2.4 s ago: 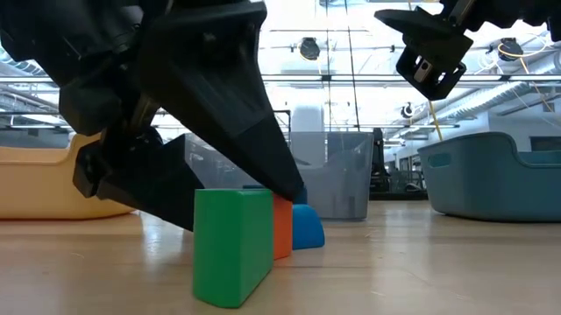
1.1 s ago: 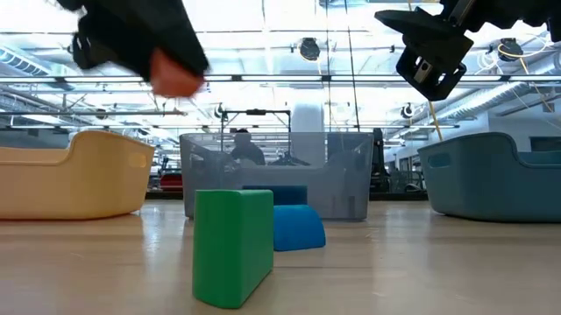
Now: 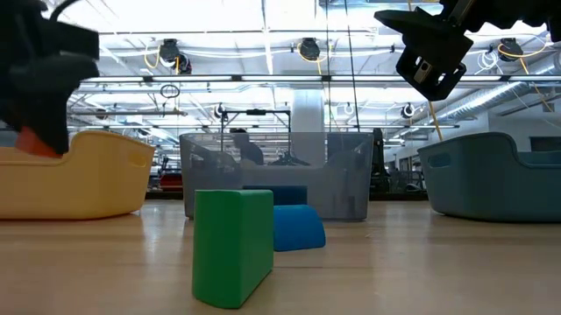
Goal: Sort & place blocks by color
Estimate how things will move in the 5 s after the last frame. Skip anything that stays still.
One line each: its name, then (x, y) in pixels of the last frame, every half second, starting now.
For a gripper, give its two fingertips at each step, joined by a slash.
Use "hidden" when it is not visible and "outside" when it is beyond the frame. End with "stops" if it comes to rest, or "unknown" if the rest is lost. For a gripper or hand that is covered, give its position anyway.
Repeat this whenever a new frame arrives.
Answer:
orange block: (39, 143) (34, 165) hidden hidden hidden hidden hidden hidden hidden hidden hidden
robot's left gripper: (49, 147)/(64, 151) (44, 165)/(69, 169) (75, 129)/(93, 121) outside/(4, 22) outside outside outside outside outside outside outside

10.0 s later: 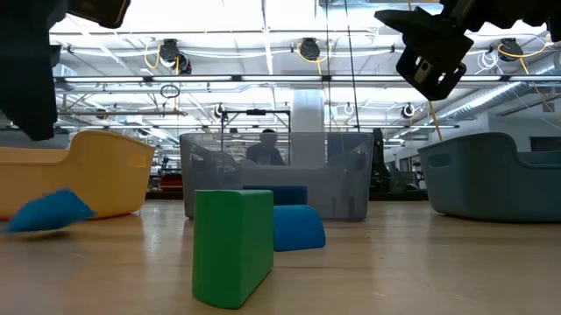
blue triangular block: (50, 212) (67, 222) (67, 222) (63, 222) (60, 222) (63, 212) (115, 165) (251, 113) (304, 89) (274, 122) (245, 155)
robot's left gripper: (41, 135)/(42, 120) (59, 166)/(91, 149) (64, 191)/(112, 172) (54, 226)/(110, 211) (70, 244)/(117, 240) (72, 243)/(93, 243) (123, 178)/(137, 169) (274, 113)/(289, 90) (311, 77)/(322, 57) (268, 114)/(278, 107) (250, 152)/(261, 148)
robot's right gripper: outside/(378, 16) outside/(378, 16) outside/(378, 16) outside/(378, 16) outside/(378, 16) outside/(378, 16) outside/(378, 16) outside/(378, 16) outside/(373, 14) outside outside

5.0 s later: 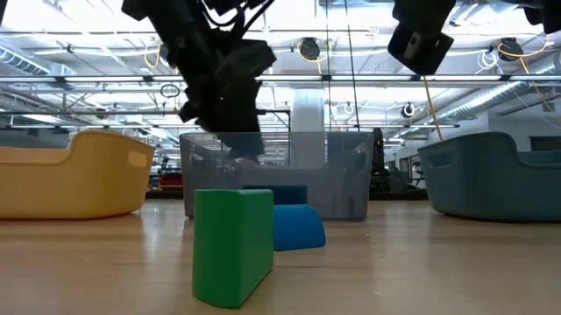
robot's left gripper: (250, 152)/(261, 148) (253, 152)/(265, 146) (258, 149)/(277, 139) (286, 132)/(300, 107) (246, 115)/(248, 66) (152, 75)/(139, 29) (90, 45)/outside (43, 23)/outside (47, 18)/outside (57, 17)/outside (57, 17)/outside
robot's right gripper: outside outside outside/(331, 32) outside outside/(324, 34) outside/(345, 47) (292, 85)/(327, 132) (261, 100)/(294, 138) (246, 85)/(292, 142) (247, 161)/(301, 204) (250, 154)/(301, 193)

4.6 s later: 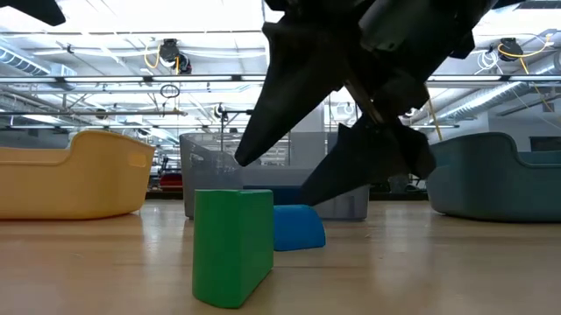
blue rounded block: (294, 227) (294, 227) (285, 235) (283, 237) (283, 237) (282, 237) (281, 237) (274, 235) hidden hidden (224, 50)
robot's right gripper: (245, 158)/(298, 200) (251, 150)/(303, 192) (219, 177)/(277, 220) (226, 152)/(269, 183) (290, 145)/(259, 145) (299, 201)/(269, 190) (291, 247)/(263, 220) (257, 253)/(238, 230) (258, 266)/(251, 253) (241, 243)/(242, 237) (216, 94)/(218, 117)

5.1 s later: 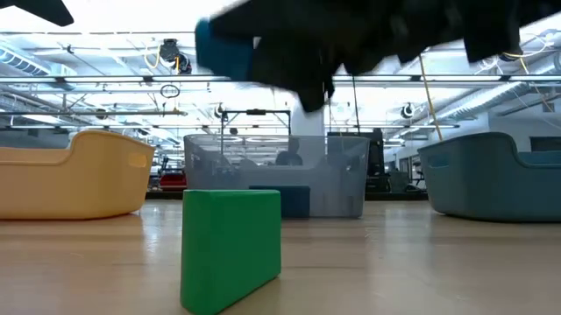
green block: (231, 249) (231, 249) (231, 249) (231, 249) (231, 249) (229, 249) (226, 249) (221, 246) (213, 238) (230, 160) (261, 51)
robot's left gripper: (67, 18)/outside (67, 18)/outside (67, 18)/outside (74, 21)/outside (116, 39)/outside (109, 38)/outside (112, 24)/outside (112, 23)/outside (112, 24)/outside (112, 24)/outside (125, 31)/outside
robot's right gripper: (215, 39)/(217, 71) (263, 90)/(270, 97) (279, 144)/(291, 151) (278, 105)/(293, 123) (300, 23)/(282, 75) (259, 112)/(223, 145) (231, 176)/(207, 185) (221, 224)/(202, 219) (217, 241)/(208, 238) (205, 144)/(201, 154) (297, 39)/(293, 48)

